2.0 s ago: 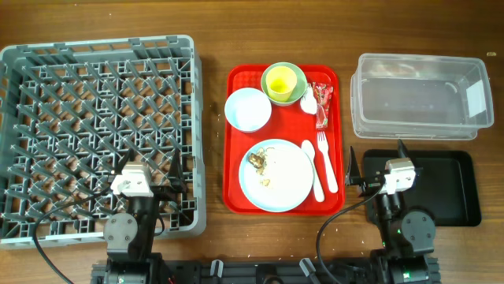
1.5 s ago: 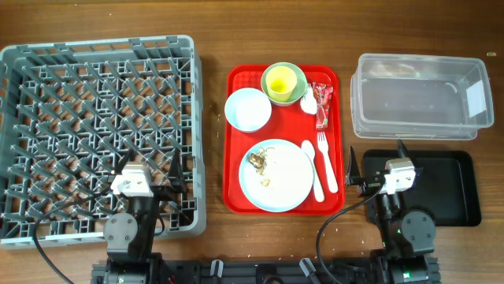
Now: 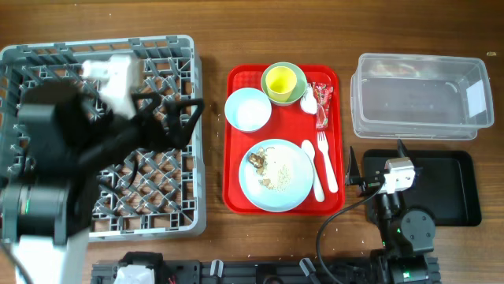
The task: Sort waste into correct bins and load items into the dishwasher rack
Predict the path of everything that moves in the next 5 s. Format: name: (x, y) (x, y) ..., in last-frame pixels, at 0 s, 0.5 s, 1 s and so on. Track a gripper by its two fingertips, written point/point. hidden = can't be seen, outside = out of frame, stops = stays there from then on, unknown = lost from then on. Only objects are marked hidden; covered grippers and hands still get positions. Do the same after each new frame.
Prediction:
yellow cup: (281, 83) hidden (281, 83) hidden (134, 47) (128, 74) (142, 86) (137, 95) (134, 102) stops
robot's left gripper: (162, 98)/(202, 104) (272, 77)/(302, 87) (289, 75)/(315, 88) (291, 86)/(294, 87) (127, 40)/(128, 40) (109, 68)/(109, 68) (127, 78)/(127, 78) (76, 88)/(81, 66) (132, 87)/(132, 87) (142, 85)/(142, 85) (97, 93)/(97, 93)

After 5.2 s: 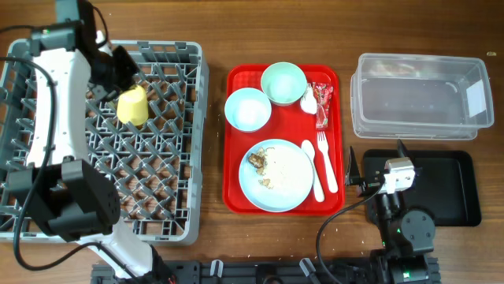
light blue bowl: (248, 110) (248, 110) (248, 110) (247, 106) (245, 100) (248, 102) (249, 103) hidden (60, 84) (71, 89) (66, 103)
robot's left gripper: (133, 86)/(133, 86) (117, 101)/(117, 101) (138, 97)/(166, 76) (265, 113)/(288, 120) (266, 112)/(283, 120) (258, 108)/(274, 114) (269, 115)/(269, 115) (134, 38)/(134, 38) (50, 67)/(50, 67) (62, 79)/(62, 79) (43, 112)/(24, 82)

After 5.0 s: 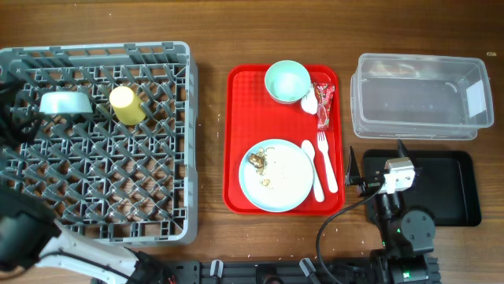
light blue bowl: (66, 103) (68, 116) (72, 122) stops
light green bowl: (287, 82) (287, 82) (287, 82) (287, 82) (287, 82) (285, 80) (271, 76) (172, 97) (53, 139) (55, 154) (53, 165)
robot's left gripper: (43, 112)/(24, 82) (51, 84)/(51, 84) (55, 129)/(55, 129) (186, 81)/(215, 63) (309, 85)/(326, 95) (292, 83)/(304, 89) (296, 92)/(301, 95) (172, 67)/(172, 67) (24, 133)/(24, 133) (34, 144)/(33, 144) (39, 165)/outside

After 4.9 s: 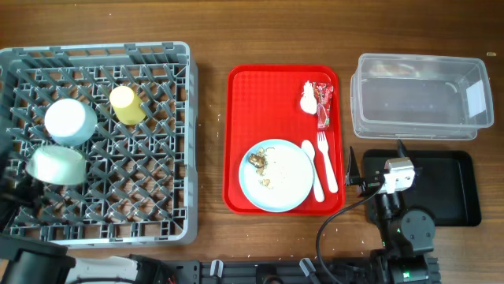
light green bowl: (57, 166) (39, 163) (57, 176) (76, 189) (76, 189) (77, 183) (66, 149) (57, 153) (58, 172) (65, 180) (65, 181)
robot's left gripper: (38, 156)/(15, 148) (24, 163)/outside (41, 142)/(34, 137) (89, 153)/(109, 136) (73, 173)/(88, 159) (94, 167)/(94, 166) (59, 116)/(59, 116) (38, 148)/(37, 147) (56, 174)/(17, 156) (64, 173)/(63, 173) (82, 138)/(82, 138)

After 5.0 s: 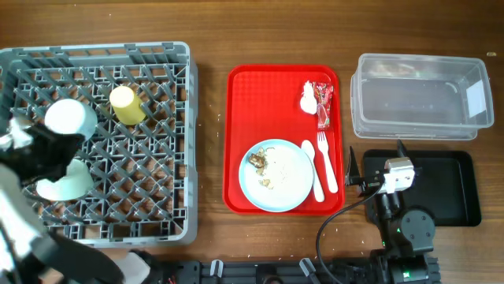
crumpled white napkin: (309, 99) (309, 99) (309, 99) (309, 99) (309, 99) (309, 99) (309, 99) (332, 98) (370, 97) (408, 96) (416, 105)
red wrapper: (323, 105) (323, 105) (323, 105) (323, 105) (323, 105) (323, 105) (323, 105) (321, 104) (317, 102) (313, 101) hidden
robot's left gripper: (82, 138)/(82, 138) (65, 165)/(65, 165) (59, 156)/(59, 156) (214, 129)/(254, 125) (71, 134)/(95, 93) (76, 140)/(97, 97) stops
robot's right gripper: (351, 147)/(396, 141) (351, 147)/(396, 141) (351, 147)/(396, 141) (351, 147)/(396, 141) (351, 148)/(396, 141) (378, 151)/(367, 138) (294, 67)/(323, 70) (300, 95)/(322, 94) (313, 82)/(314, 82) (410, 66)/(433, 83) (285, 93)/(320, 104)

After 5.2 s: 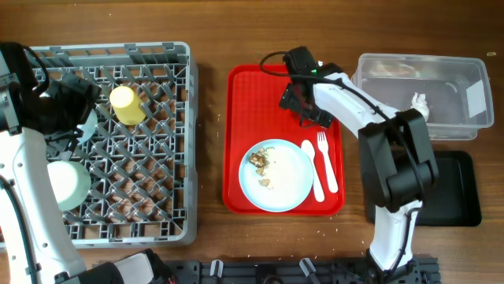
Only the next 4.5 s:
red wrapper: hidden (347, 93) hidden hidden (385, 87) (385, 87) (385, 87) hidden hidden (385, 87)
white plastic fork: (327, 162) (327, 162) (327, 162) (327, 162) (327, 162) (318, 142) (217, 126) (165, 123) (184, 121) (184, 121)
robot's right gripper: (292, 104)/(322, 117) (396, 58)/(398, 59) (348, 86)/(383, 98) (314, 155)/(339, 154) (318, 158)/(334, 155) (327, 159)/(329, 158) (195, 76)/(197, 75) (166, 101)/(182, 103) (306, 127)/(335, 128) (325, 173)/(327, 173)

